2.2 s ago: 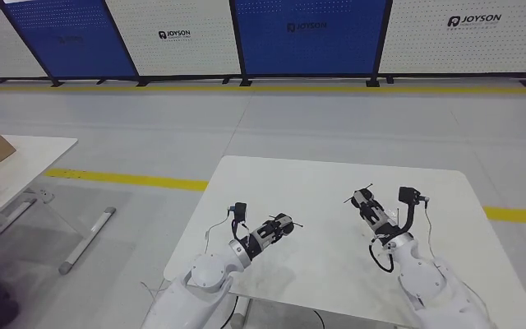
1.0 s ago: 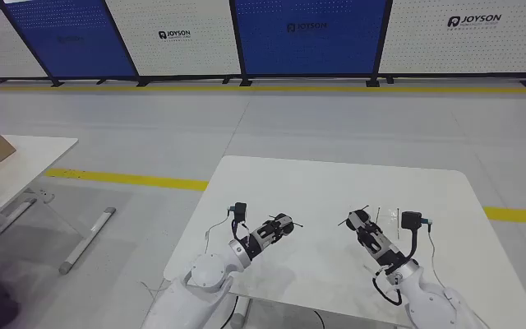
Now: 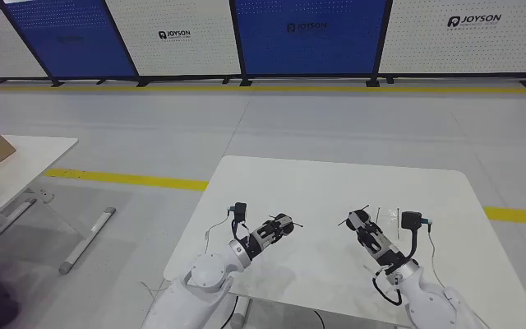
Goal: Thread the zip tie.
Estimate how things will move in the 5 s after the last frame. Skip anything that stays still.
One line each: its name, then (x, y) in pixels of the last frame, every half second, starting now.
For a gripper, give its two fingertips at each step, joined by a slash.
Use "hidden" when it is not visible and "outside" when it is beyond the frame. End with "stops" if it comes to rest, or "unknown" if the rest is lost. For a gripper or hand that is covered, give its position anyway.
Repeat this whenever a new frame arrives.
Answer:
black zip tie: (286, 221) (288, 217) (291, 216) (294, 215) (297, 214) (300, 214) (299, 210) (298, 206) (302, 212) stops
black zip tie: (353, 215) (353, 215) (353, 214) (350, 213) (344, 214) (338, 214) (344, 212) (346, 210) (342, 210) stops
robot's left gripper: (292, 216)/(292, 216) (294, 213)/(294, 212) (295, 211)/(295, 211) (300, 211)/(301, 211) (306, 213)/(307, 213) (305, 209)/(305, 209) (305, 205)/(305, 205) (302, 202)/(302, 201) (307, 207)/(308, 207) stops
robot's right gripper: (348, 213)/(348, 213) (348, 213)/(348, 213) (348, 213)/(348, 213) (342, 209)/(342, 209) (331, 214)/(331, 214) (333, 211)/(333, 211) (340, 209)/(340, 209) (342, 207)/(342, 207) (337, 207)/(337, 207) stops

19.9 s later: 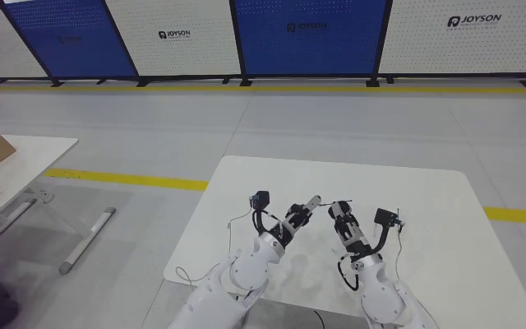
black zip tie: (310, 208) (311, 204) (310, 201) (308, 199) (309, 199) (310, 204) (313, 207) (317, 210) (318, 210) stops
black zip tie: (334, 203) (336, 202) (334, 197) (333, 193) (332, 192) (331, 195) (334, 197) (339, 199) (340, 199) (341, 202) (335, 202)
robot's left gripper: (301, 209)/(320, 196) (312, 199)/(315, 198) (314, 196)/(314, 196) (310, 191)/(310, 191) (312, 193)/(312, 193) (309, 195)/(309, 195) (314, 198)/(314, 198) (316, 198)/(316, 198) (317, 198)/(317, 198) (319, 201)/(319, 201) (319, 202)/(319, 202)
robot's right gripper: (332, 202)/(332, 202) (334, 200)/(334, 200) (332, 198)/(333, 199) (333, 200)/(351, 205) (334, 203)/(358, 207) (324, 215)/(357, 209) (321, 213)/(352, 210) (321, 211)/(351, 210) (321, 208)/(343, 208) (321, 207)/(336, 207) (327, 206)/(328, 206)

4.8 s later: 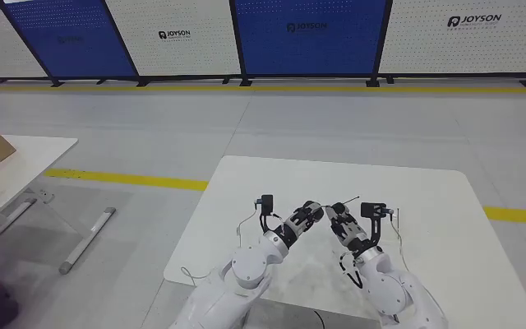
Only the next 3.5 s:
black zip tie: (320, 211) (320, 211) (319, 211) (321, 212) (321, 209) (317, 206) (313, 208) (297, 201)
black zip tie: (342, 204) (331, 204) (325, 207) (322, 208) (319, 203) (312, 198) (305, 199) (288, 193)
robot's left gripper: (320, 202)/(320, 202) (320, 200)/(320, 200) (321, 200)/(321, 200) (323, 200)/(323, 200) (324, 202)/(324, 202) (313, 193)/(313, 193) (303, 197)/(303, 196) (288, 186)/(288, 185)
robot's right gripper: (324, 206)/(332, 206) (325, 207)/(325, 207) (321, 211)/(321, 211) (321, 212)/(322, 212) (321, 212)/(322, 212) (344, 207)/(361, 210) (408, 203)/(400, 213) (424, 196)/(411, 212)

